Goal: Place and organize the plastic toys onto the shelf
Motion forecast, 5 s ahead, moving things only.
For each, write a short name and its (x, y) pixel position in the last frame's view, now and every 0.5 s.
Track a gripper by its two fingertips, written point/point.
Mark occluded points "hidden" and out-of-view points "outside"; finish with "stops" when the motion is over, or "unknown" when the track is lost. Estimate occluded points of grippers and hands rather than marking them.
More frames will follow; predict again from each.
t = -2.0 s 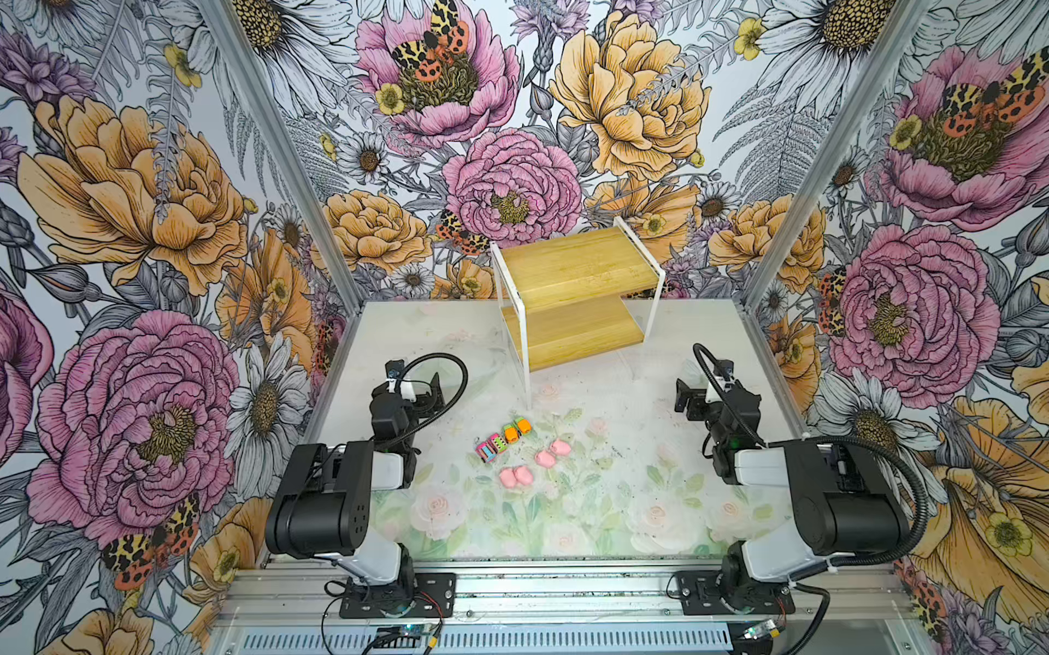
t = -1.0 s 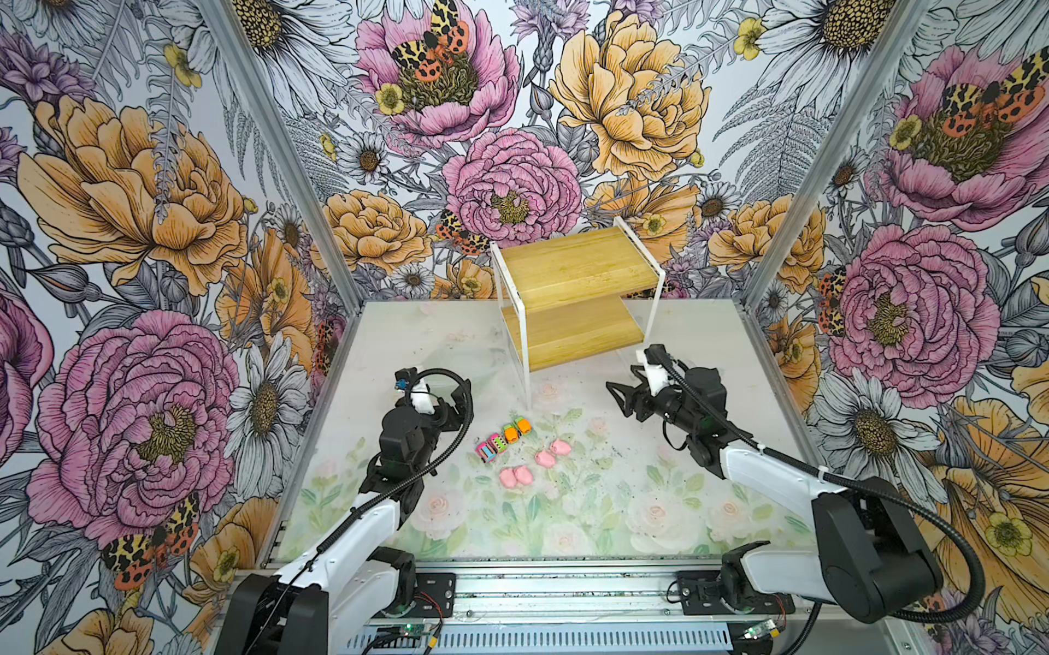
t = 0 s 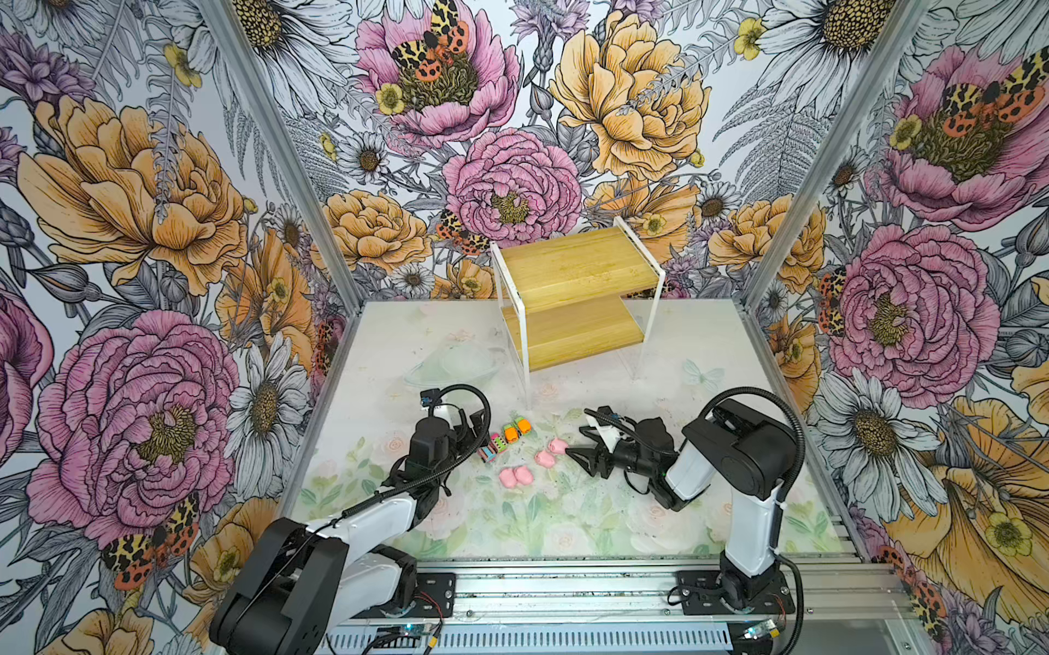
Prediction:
pink toy pig: (557, 445) (557, 445) (557, 445) (559, 446) (573, 416) (610, 348) (621, 326) stops
robot's right gripper: (566, 450)/(580, 431) (554, 454)/(565, 432) (550, 454)/(559, 436) (551, 454)/(555, 445) (569, 427)/(575, 421) (614, 335)/(623, 332) (613, 328)/(623, 326) (612, 326)/(622, 325) (607, 325)/(626, 322) (609, 338)/(638, 333) (597, 396)/(623, 380)

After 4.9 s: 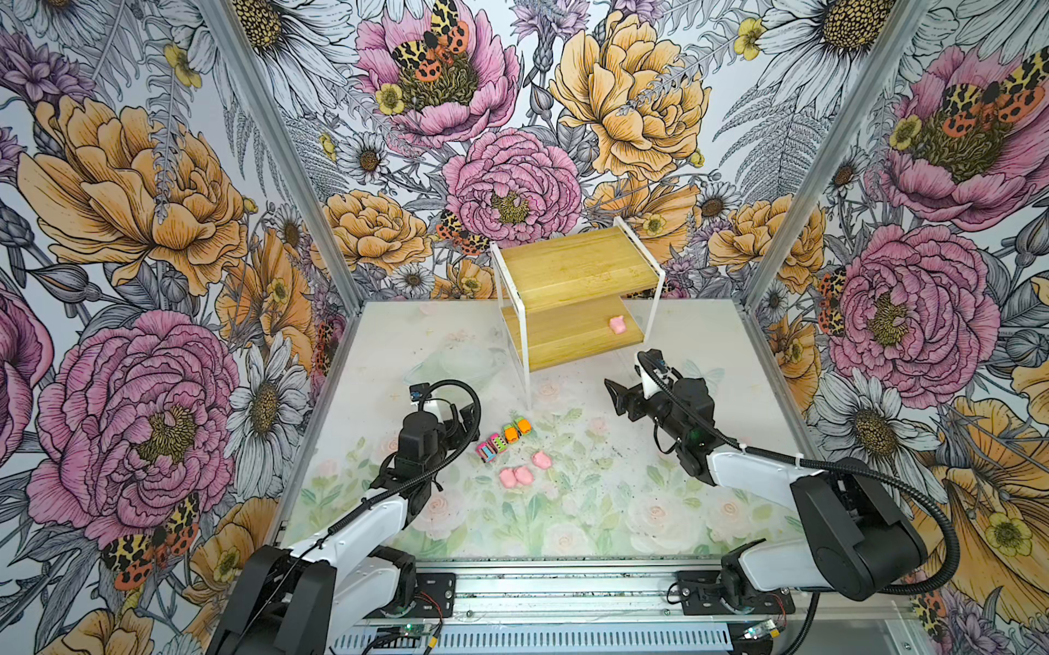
pink toy pig: (543, 458) (542, 460) (541, 461) (539, 463) (538, 463) (540, 459) (540, 458) (539, 458) (548, 449) (573, 386) (586, 337)
robot's right gripper: (605, 381)/(634, 367) (558, 466)/(574, 441) (543, 474)/(556, 449) (533, 480)/(544, 457) (533, 477)/(544, 455) (540, 465)/(552, 445) (534, 465)/(544, 445) (533, 465)/(540, 452) (543, 456)/(549, 447) (567, 380)/(576, 373) (581, 333)/(595, 329)

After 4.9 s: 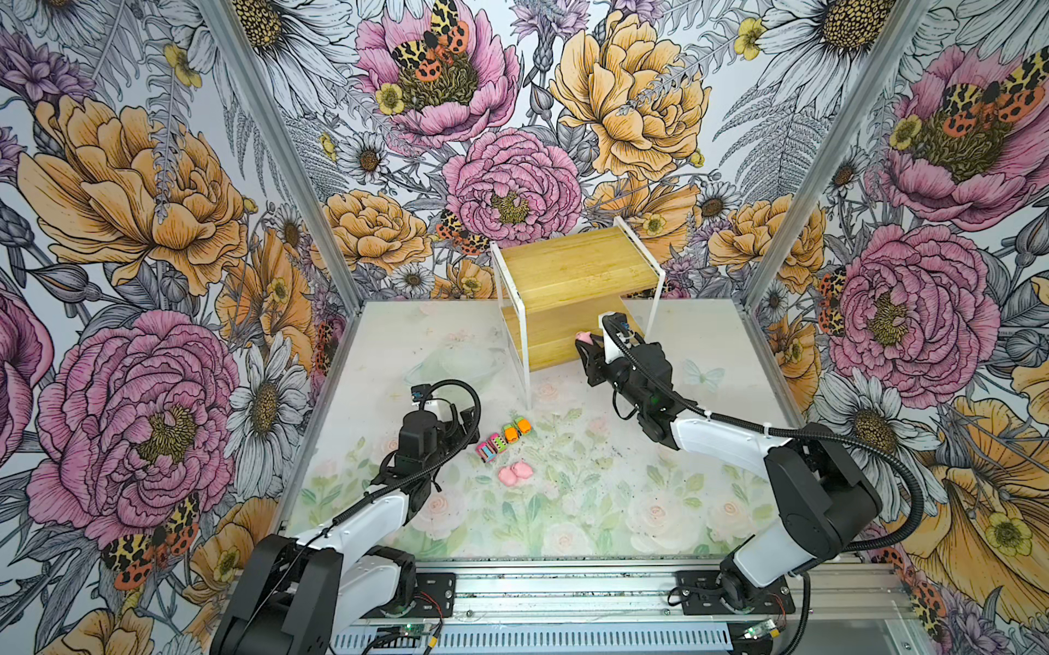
pink toy pig: (584, 339) (593, 332) (595, 334) (595, 336) (595, 336) (595, 335) (593, 334) (587, 336) hidden hidden (585, 406)
robot's right gripper: (577, 341)/(590, 337) (587, 332)/(600, 330) (588, 338)/(603, 335) (608, 328)/(628, 322) (600, 338)/(615, 334) (589, 343)/(603, 339) (586, 337)/(599, 334) (582, 340)/(592, 337) (572, 347)/(582, 342) (578, 350)/(587, 345) (582, 405)/(589, 398)

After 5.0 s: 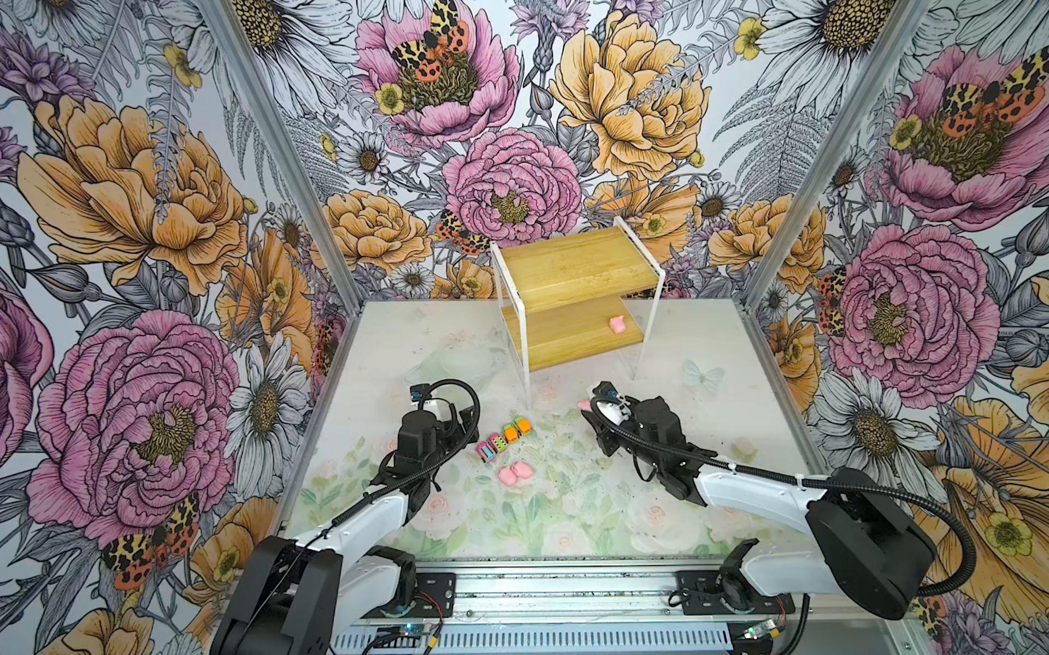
pink toy pig: (585, 406) hidden hidden hidden (566, 449) (566, 449) (563, 450) (561, 452) hidden hidden (569, 454)
robot's right gripper: (582, 413)/(590, 406) (574, 458)/(581, 451) (563, 453)/(573, 442) (561, 463)/(577, 444) (572, 447)/(587, 431) (564, 458)/(574, 447) (560, 458)/(566, 452) (563, 448)/(567, 442) (564, 455)/(570, 447) (557, 460)/(565, 448) (564, 457)/(576, 444)

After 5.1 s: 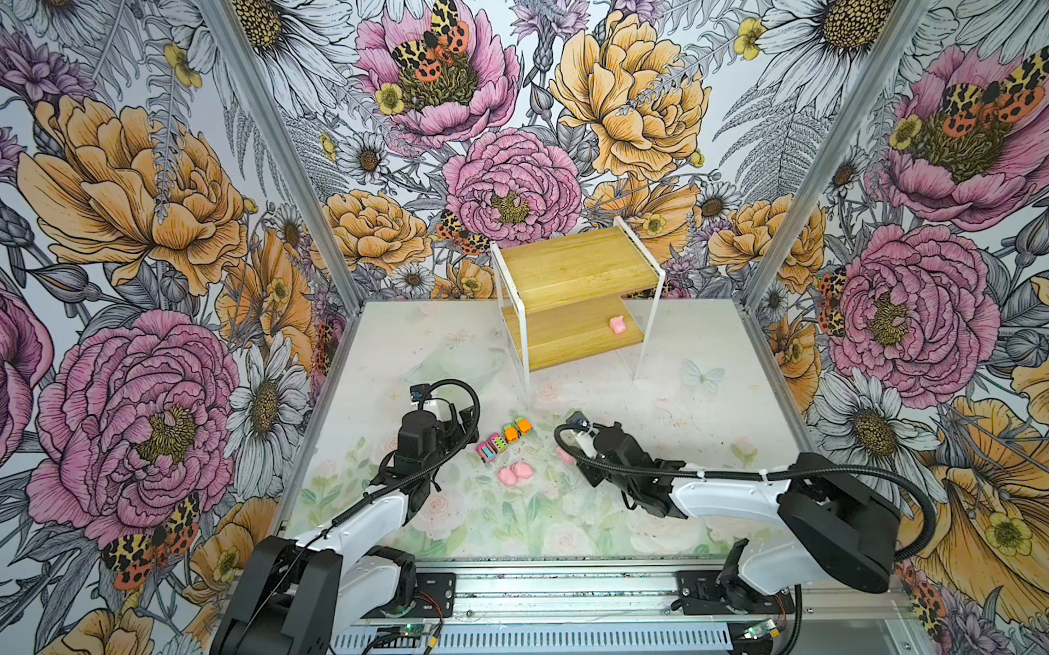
pink toy pig: (569, 454) (564, 452) (559, 455) (555, 457) (551, 458) (547, 460) (547, 459) (546, 458) (575, 413) (599, 353) (603, 335)
robot's right gripper: (572, 448)/(584, 436) (575, 450)/(580, 447) (564, 451)/(568, 447) (550, 458)/(554, 454) (550, 468)/(559, 456) (545, 471)/(554, 458) (542, 469)/(551, 457) (543, 464)/(548, 458) (568, 425)/(572, 421) (601, 353)/(607, 350) (599, 338)/(606, 337)

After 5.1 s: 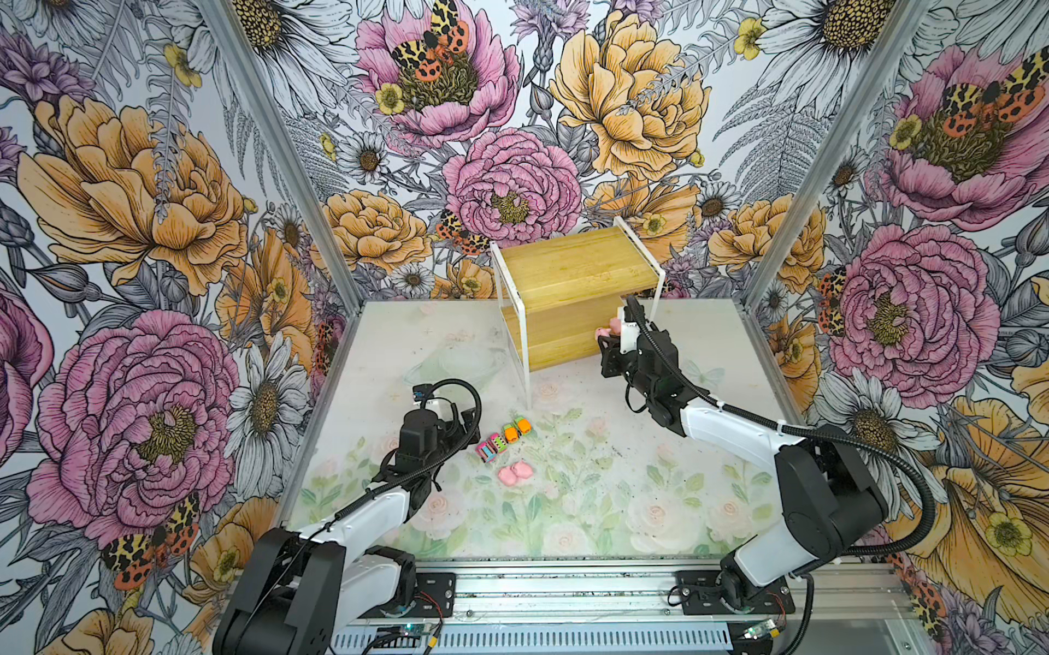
robot's right gripper: (598, 339)/(605, 338) (588, 336)/(595, 335) (585, 336)/(595, 335) (583, 336)/(599, 335) (586, 352)/(611, 346) (581, 455)/(599, 438) (535, 482)/(548, 461) (525, 484)/(534, 464) (521, 485)/(529, 466) stops

